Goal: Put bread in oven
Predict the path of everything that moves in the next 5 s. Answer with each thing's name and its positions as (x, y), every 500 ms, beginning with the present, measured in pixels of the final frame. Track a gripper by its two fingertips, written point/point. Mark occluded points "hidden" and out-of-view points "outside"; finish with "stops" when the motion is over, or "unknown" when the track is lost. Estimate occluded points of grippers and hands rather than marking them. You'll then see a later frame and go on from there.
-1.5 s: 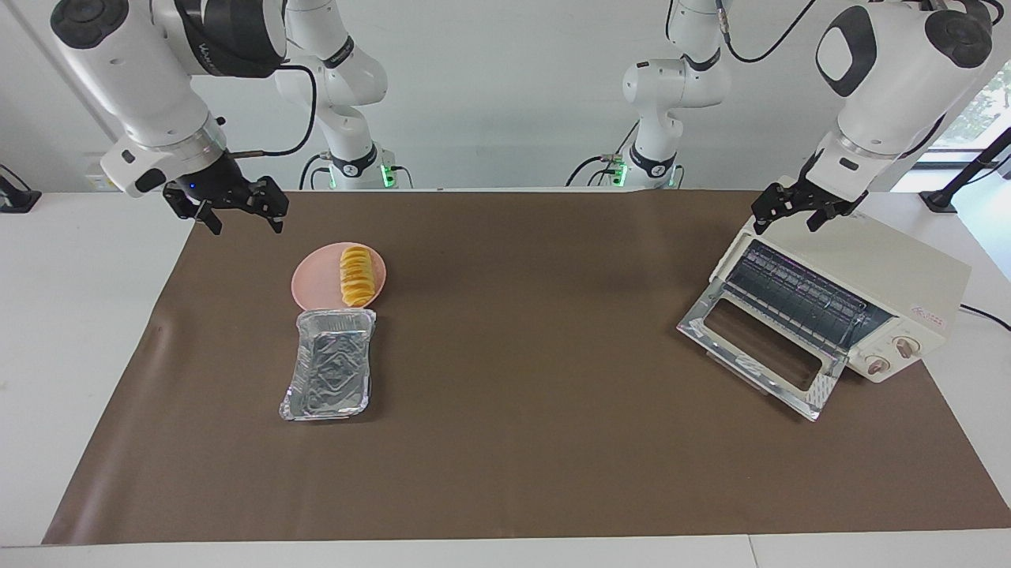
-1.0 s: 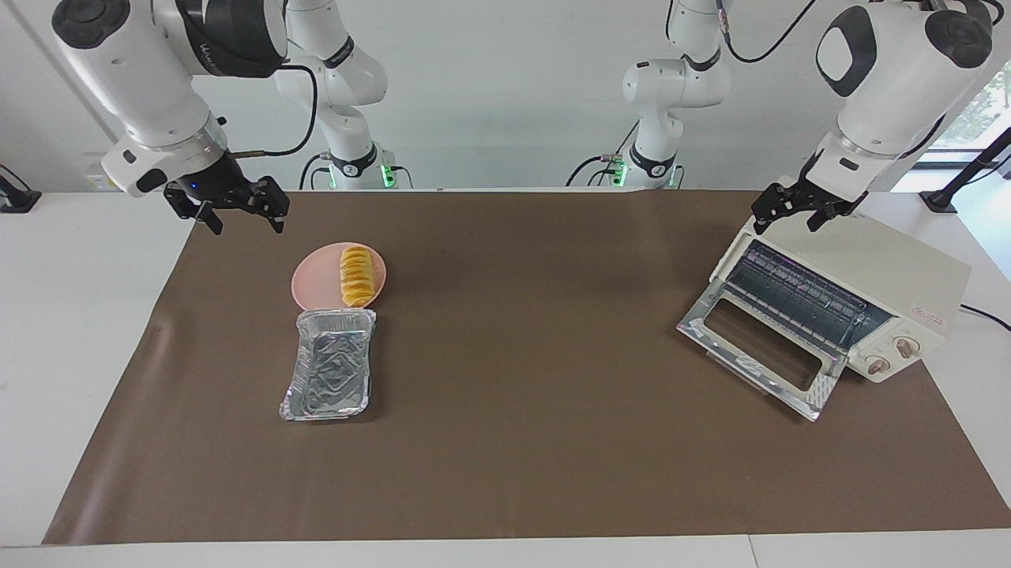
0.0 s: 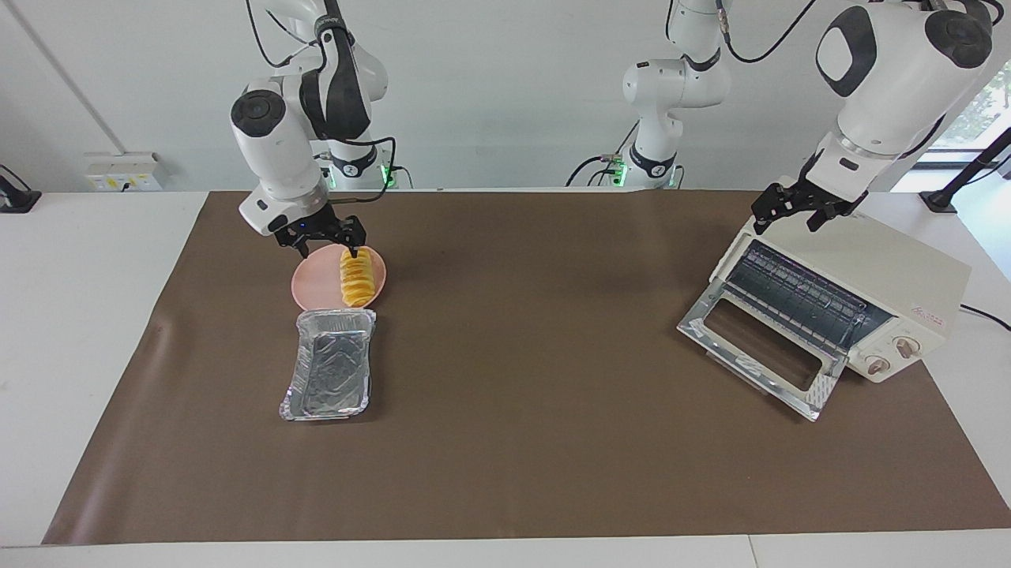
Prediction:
ridged yellow bread loaf: (357, 276) (357, 276) (357, 276) (359, 279) (353, 273) (320, 281) (323, 343) (332, 358) (341, 360) stops
robot's right gripper: (308, 255)/(353, 255) (331, 267)/(375, 265) (340, 280)/(381, 278) (352, 282)/(371, 282) (351, 269)/(357, 269) (315, 279)/(320, 279) (320, 343)/(325, 343) (327, 364)/(333, 363) (326, 362)/(345, 360) (281, 361)/(328, 356) (274, 360)/(319, 355)

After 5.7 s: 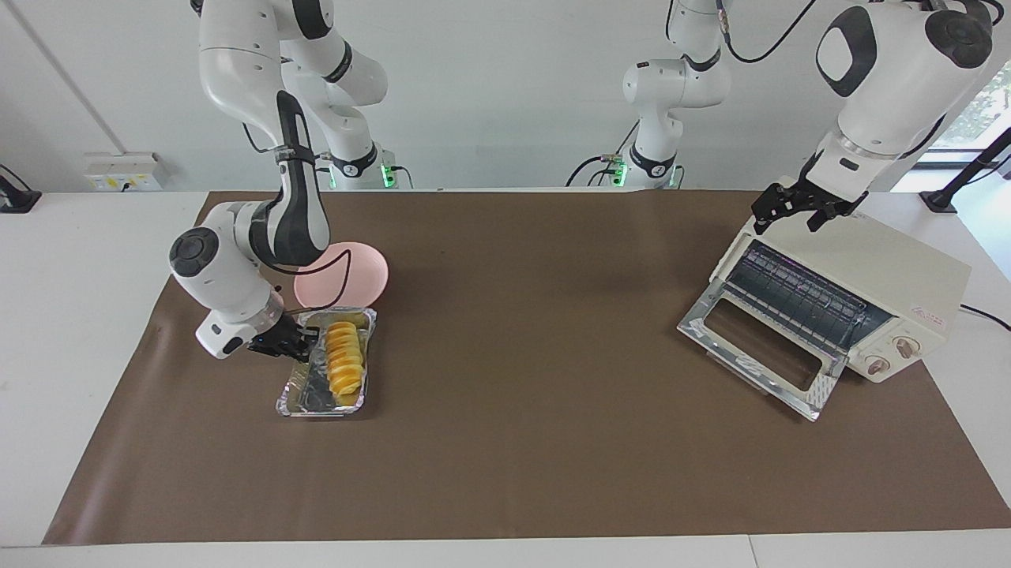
ridged yellow bread loaf: (344, 360) (393, 357) (490, 344) (552, 341) (564, 352) stops
aluminium foil tray: (329, 363) (382, 360) (482, 346) (546, 343) (558, 354) stops
robot's left gripper: (763, 230)/(813, 226) (763, 230)/(813, 226) (763, 230)/(813, 226) (763, 230)/(813, 226) (763, 230)/(813, 226) (763, 230)/(813, 226) (763, 230)/(813, 226) (757, 230)/(808, 227) (708, 250)/(761, 249) (605, 303)/(657, 301) (516, 337)/(563, 337)
robot's right gripper: (300, 359)/(306, 358) (339, 366)/(339, 366) (459, 340)/(459, 339) (510, 342)/(511, 342) (522, 351)/(523, 351) (522, 354)/(523, 354) (502, 358)/(531, 356) (397, 342)/(449, 334) (289, 238)/(348, 233) (231, 215)/(290, 215) (232, 227)/(288, 228)

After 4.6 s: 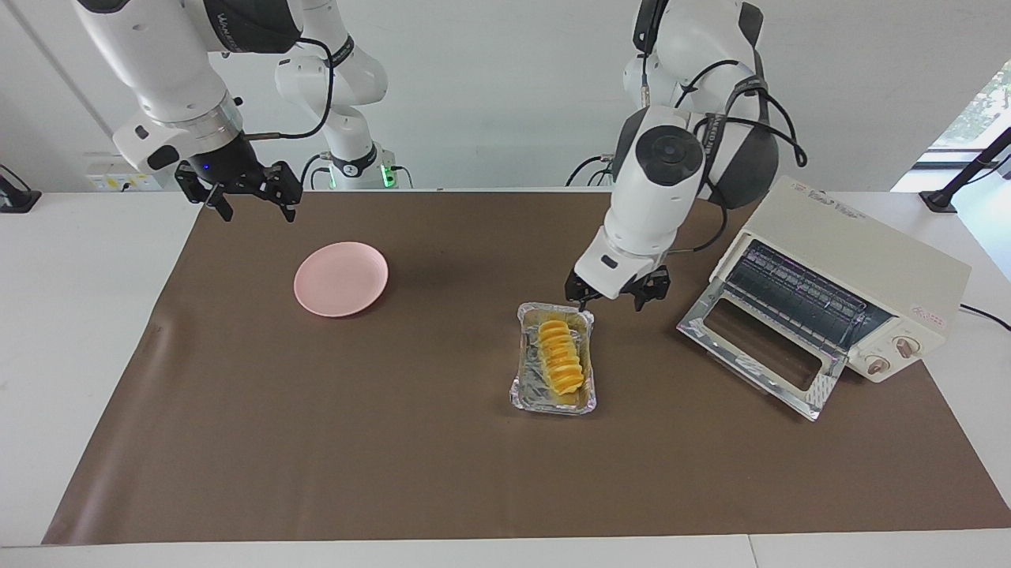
ridged yellow bread loaf: (559, 357) (559, 357) (559, 357) (559, 357) (562, 355) (600, 346) (672, 330) (724, 321) (776, 312) (785, 303) (794, 296)
aluminium foil tray: (554, 358) (554, 358) (554, 358) (554, 359) (559, 358) (600, 349) (672, 334) (726, 325) (780, 316) (791, 308) (798, 302)
robot's left gripper: (582, 308)/(634, 307) (515, 345)/(561, 345) (508, 351)/(552, 347) (503, 349)/(534, 345) (523, 346)/(524, 346) (546, 341)/(547, 341) (656, 328)/(657, 328) (726, 335)/(727, 334) (760, 330)/(760, 329) (765, 320)/(765, 319) (776, 315)/(776, 314)

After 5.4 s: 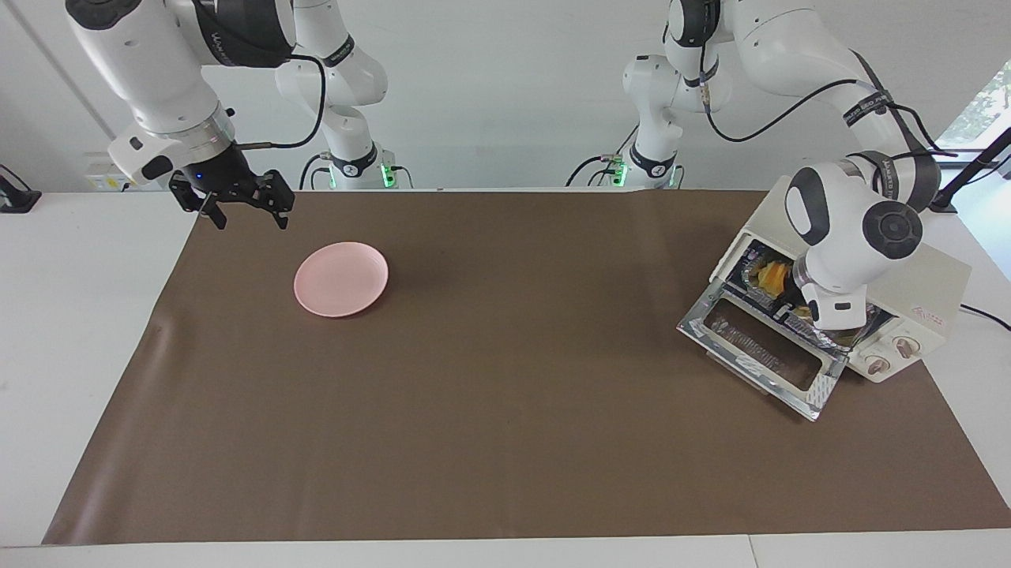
robot's left gripper: (778, 307)/(779, 306) (778, 303)/(778, 302) (781, 303)/(781, 303) (778, 308)/(785, 299) (768, 321)/(798, 289) (787, 291)/(830, 267) (800, 245)/(851, 232) (784, 217)/(835, 208) (773, 218)/(823, 217) (764, 221)/(816, 222) (767, 223)/(819, 224)

